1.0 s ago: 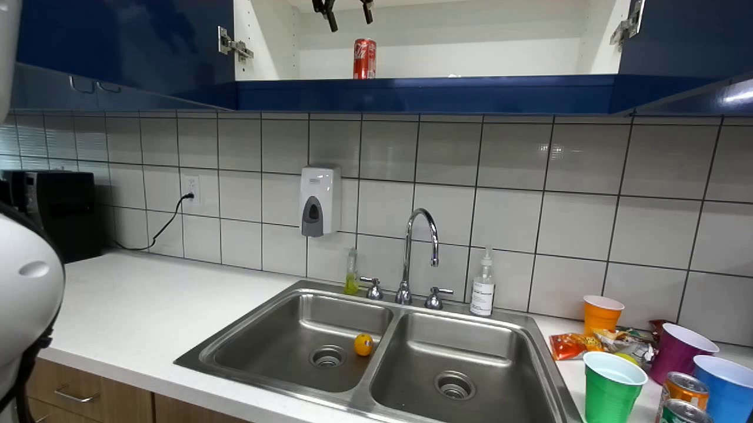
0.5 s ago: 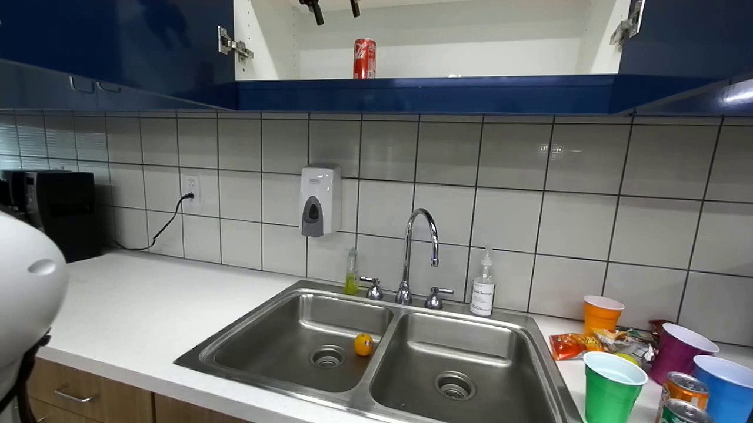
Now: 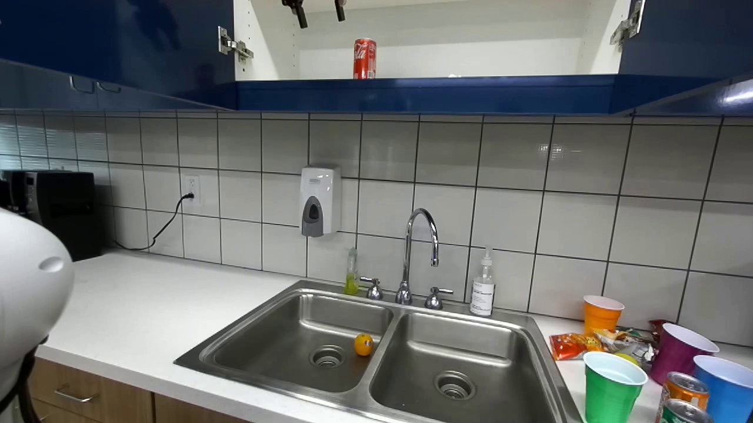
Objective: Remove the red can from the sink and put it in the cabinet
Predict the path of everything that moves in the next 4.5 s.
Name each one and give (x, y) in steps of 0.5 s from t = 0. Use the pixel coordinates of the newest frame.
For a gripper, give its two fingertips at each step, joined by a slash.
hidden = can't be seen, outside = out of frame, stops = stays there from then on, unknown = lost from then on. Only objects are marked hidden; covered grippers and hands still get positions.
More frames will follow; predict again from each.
gripper: (342, 21)/(306, 28) (328, 25)/(291, 32) (324, 39)/(286, 47) (312, 63)/(274, 69) (309, 92)/(272, 97) (302, 120)/(264, 124) (292, 141)/(254, 144) (281, 159)/(242, 161) stops

